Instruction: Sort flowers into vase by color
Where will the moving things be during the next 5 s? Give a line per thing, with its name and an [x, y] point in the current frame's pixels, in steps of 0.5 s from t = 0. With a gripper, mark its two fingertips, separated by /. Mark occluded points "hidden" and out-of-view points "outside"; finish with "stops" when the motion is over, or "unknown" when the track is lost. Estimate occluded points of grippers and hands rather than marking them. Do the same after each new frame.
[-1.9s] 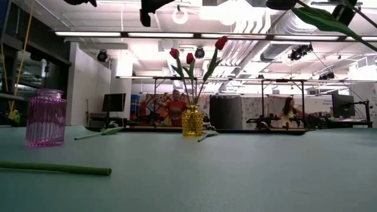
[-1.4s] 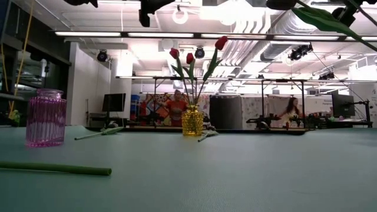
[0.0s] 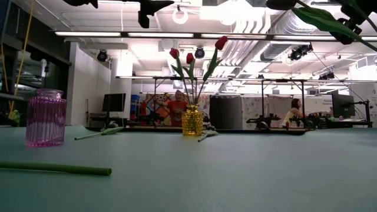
dark purple tulip: [105, 132] [105, 132] [105, 132] [105, 132] [105, 132] [105, 132] [105, 132] [104, 130] [101, 123] [126, 52] [109, 12]
leafy green-stemmed flower: [362, 12] [366, 9] [369, 5] [368, 6] [365, 7] stops
robot's left gripper: outside outside outside outside [166, 29]/[170, 16] [109, 87]/[120, 85] [95, 124]/[108, 124] [93, 135]/[107, 136] [108, 123]/[108, 123] [132, 49]/[132, 49] outside
robot's right gripper: outside outside/[349, 14] outside outside outside outside outside/[262, 6] [251, 2]/[265, 11] [252, 4]/[267, 12] [260, 14]/[274, 17] [258, 26]/[272, 34]

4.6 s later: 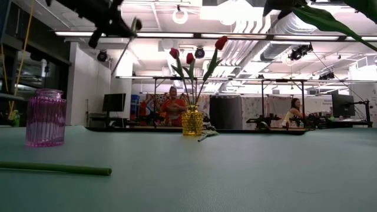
dark purple tulip: [128, 42] [104, 5] [73, 18] [80, 24] [78, 26] [80, 35] [81, 42] [81, 46] [81, 46] [80, 47] [79, 50]
dark purple tulip: [209, 134] [209, 134] [209, 134] [209, 134] [209, 134] [209, 134] [209, 134] [209, 134] [209, 134] [210, 134] [206, 125]
robot's left gripper: [135, 37]/[135, 37] outside outside outside [96, 7]/[96, 7] outside outside outside stops
robot's right gripper: [262, 17]/[277, 20] [252, 15]/[266, 27] outside/[258, 3] outside/[259, 4] outside/[259, 3] outside outside [220, 38]/[237, 53] [200, 107]/[222, 112] [200, 138]/[218, 141] [228, 138]/[228, 138]

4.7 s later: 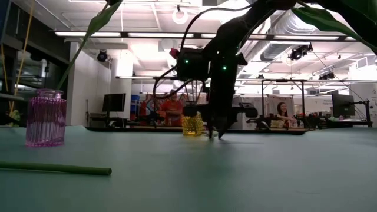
dark purple tulip: [80, 48] [78, 52] [67, 61] stops
dark purple tulip: [210, 134] [202, 118] [157, 53] hidden hidden hidden hidden hidden hidden [54, 16] [54, 20]
robot's right gripper: [213, 143]/[220, 143] [219, 112]/[219, 112] [189, 51]/[189, 51] outside outside outside outside outside outside outside outside

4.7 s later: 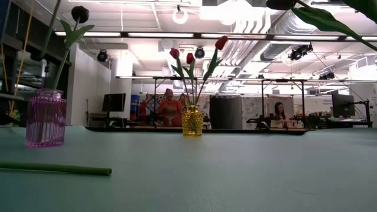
dark purple tulip: [54, 16] [55, 22] [56, 27] [56, 32] [54, 37] [50, 46] [48, 52] [49, 54] [49, 57] stops
robot's right gripper: outside outside outside outside outside outside outside outside outside/[127, 9] [89, 71]/[110, 97] [60, 89]/[88, 125]

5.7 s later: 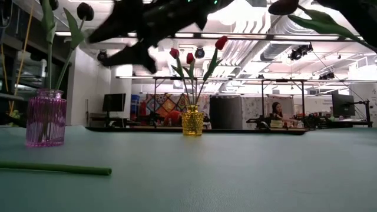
dark purple tulip: [41, 167] [41, 167] [41, 167] [41, 167] [43, 168] [49, 160] [53, 155] [53, 155] [62, 156] [74, 151] [112, 143]
purple ribbed glass vase: [47, 118] [47, 118] [47, 118] [47, 118] [47, 118] [47, 118] [47, 118] [47, 118] [47, 118] [50, 119] [77, 120]
robot's left gripper: outside outside outside outside outside [66, 154]/[66, 154] [131, 71]/[131, 71] outside outside outside [45, 137]/[45, 137]
robot's right gripper: [88, 40]/[100, 64] outside outside outside outside outside outside outside stops

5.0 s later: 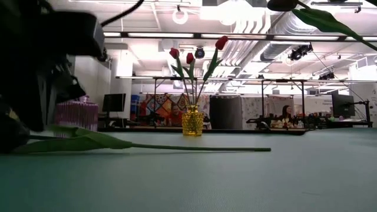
dark purple tulip: [112, 143] [112, 143] [112, 143] [112, 143] [112, 143] [112, 143] [112, 143] [112, 143] [115, 129] [130, 60] [114, 16]
robot's left gripper: [45, 137]/[45, 137] [79, 58]/[79, 58] outside outside outside outside outside outside outside outside outside
robot's right gripper: outside outside outside outside outside/[178, 15] [136, 15]/[139, 42] [120, 67]/[125, 85] [111, 118]/[118, 125] [108, 145]/[115, 145] [115, 75]/[115, 75] outside

